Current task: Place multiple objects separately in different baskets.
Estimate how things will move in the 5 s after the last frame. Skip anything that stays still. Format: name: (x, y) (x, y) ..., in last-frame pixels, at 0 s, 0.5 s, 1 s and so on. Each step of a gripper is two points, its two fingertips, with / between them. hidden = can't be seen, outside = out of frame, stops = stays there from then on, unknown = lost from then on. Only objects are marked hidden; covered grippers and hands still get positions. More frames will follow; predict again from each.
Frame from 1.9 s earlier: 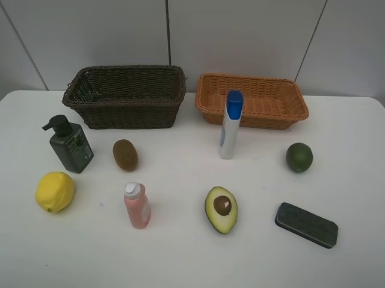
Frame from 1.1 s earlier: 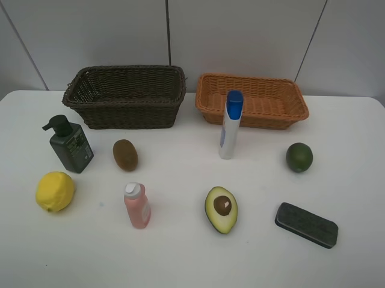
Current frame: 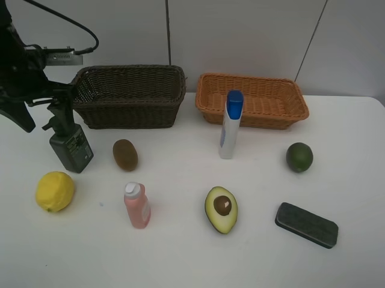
dark green pump bottle: (70, 145) (70, 145) (66, 143) (84, 55) (88, 70) (112, 88) (132, 99) hidden (132, 99) stops
brown kiwi: (125, 155) (125, 155) (125, 155) (125, 155) (125, 155) (125, 155) (125, 155) (125, 155) (125, 155) (125, 155) (134, 140)
left gripper: (30, 132)/(70, 122) (48, 145)/(86, 143) (54, 143)/(76, 145) (72, 54)/(89, 55) (76, 66)/(93, 66) (71, 79)/(103, 77) (78, 76)/(116, 69) (101, 144)/(144, 139) (101, 169)/(142, 168) (111, 168)/(144, 166) (123, 151)/(151, 149)

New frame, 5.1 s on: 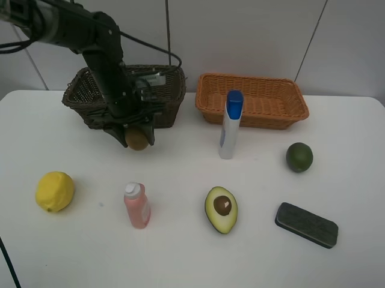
brown kiwi: (136, 136) (185, 76) (223, 85) (256, 104) (274, 107) (285, 107) stops
pink bottle with white cap: (137, 206) (137, 206) (137, 206) (137, 206) (137, 206) (137, 206) (137, 206) (137, 206) (138, 196) (146, 75) (134, 71)
left gripper: (126, 147)/(152, 145) (175, 83)/(200, 78) (200, 73)/(226, 71) (198, 69)/(229, 69) (161, 73)/(198, 73) (112, 99)/(158, 101) (90, 199)/(142, 216) (110, 211)/(151, 226) (118, 209)/(136, 216) (129, 89)/(145, 92) (109, 67)/(133, 68)

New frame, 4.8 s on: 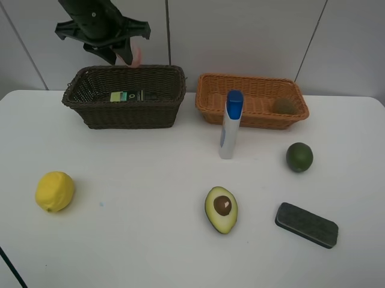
pink bottle with white cap: (129, 53) (140, 90) (151, 100) stops
yellow lemon: (55, 191) (55, 191) (55, 191) (55, 191) (55, 191) (55, 191) (55, 191) (54, 191) (52, 192) (71, 175) (171, 85)
left gripper: (113, 64)/(130, 65) (105, 71)/(136, 72) (95, 95)/(134, 93) (37, 158)/(81, 167) (8, 197)/(52, 214) (11, 203)/(55, 218) (10, 201)/(58, 209) (12, 198)/(61, 200) (33, 205)/(75, 205) (56, 189)/(90, 188) (160, 96)/(190, 94)

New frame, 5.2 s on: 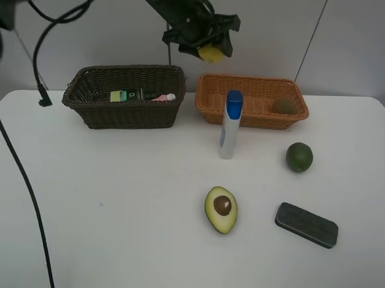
yellow lemon: (211, 50) (249, 79) (264, 92) stops
left gripper: (202, 59)/(230, 57) (204, 78)/(234, 77) (190, 67)/(223, 65) (84, 61)/(126, 58) (0, 87)/(1, 81) outside outside outside outside outside outside

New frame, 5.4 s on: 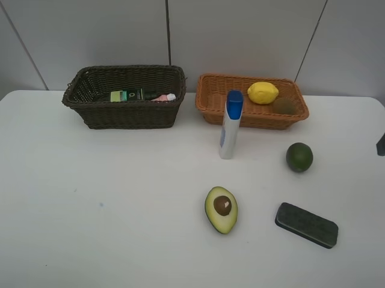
black and blue board eraser: (307, 225) (307, 225) (307, 225) (307, 225) (307, 225) (307, 225) (312, 221) (294, 147) (230, 83) (172, 30) (155, 59)
right gripper: (380, 155)/(384, 135) (349, 176)/(358, 153) (318, 198)/(331, 170) (312, 236)/(323, 203) (306, 242)/(318, 210) (298, 244)/(313, 214) (302, 236)/(315, 211) (285, 160)/(297, 138) (221, 91)/(235, 81) (167, 31)/(183, 31) (183, 38)/(210, 36)

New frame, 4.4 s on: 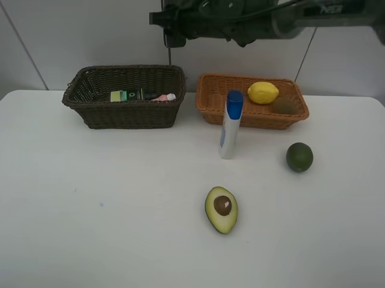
black and blue board eraser: (174, 26) (157, 55) (139, 84) (132, 96) (132, 96) (132, 96) (132, 96) (132, 96) (132, 96) (129, 97) (124, 97)
white bottle with blue cap: (230, 125) (230, 125) (230, 125) (230, 125) (230, 125) (230, 125) (231, 120) (214, 81) (180, 31) (162, 59) (158, 97)
right gripper: (165, 30)/(179, 30) (181, 37)/(207, 36) (196, 44)/(235, 42) (206, 62)/(250, 64) (214, 95)/(258, 99) (213, 119)/(252, 121) (221, 119)/(247, 118) (210, 82)/(228, 83) (174, 37)/(191, 39) (151, 55)/(173, 58) (145, 69)/(180, 71)

